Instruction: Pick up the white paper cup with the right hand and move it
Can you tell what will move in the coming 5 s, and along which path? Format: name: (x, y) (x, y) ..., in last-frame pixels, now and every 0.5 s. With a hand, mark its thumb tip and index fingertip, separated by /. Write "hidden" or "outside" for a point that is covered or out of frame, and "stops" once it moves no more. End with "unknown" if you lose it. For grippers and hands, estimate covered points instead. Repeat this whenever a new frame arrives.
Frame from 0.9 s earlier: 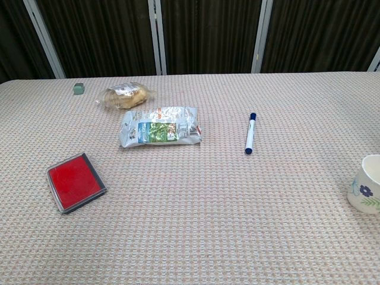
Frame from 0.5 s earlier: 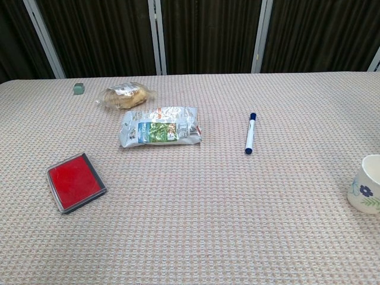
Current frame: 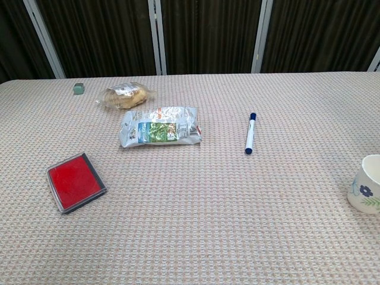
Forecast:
white paper cup with flower print: (372, 185) (372, 185) (372, 185) (372, 185) (373, 187) (350, 146) (323, 138) (316, 141) (330, 140) (333, 139) (335, 140)
five-fingered robot hand: outside outside outside (379, 188)/(357, 159) (379, 192)/(364, 171) (352, 151)/(342, 130) (323, 141)/(317, 121) (317, 143)/(314, 125) (338, 144)/(331, 119) (334, 146)/(324, 114) (321, 149)/(316, 128)

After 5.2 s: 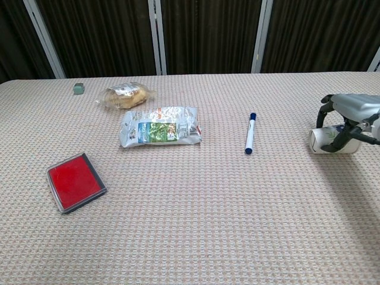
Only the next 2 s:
white paper cup with flower print: (335, 140) (324, 115) (313, 109) (312, 126) (320, 131)
five-fingered robot hand: (321, 148)/(318, 131) (309, 121)/(309, 104) (302, 103)/(310, 89) (299, 121)/(308, 107) (319, 127)/(333, 113)

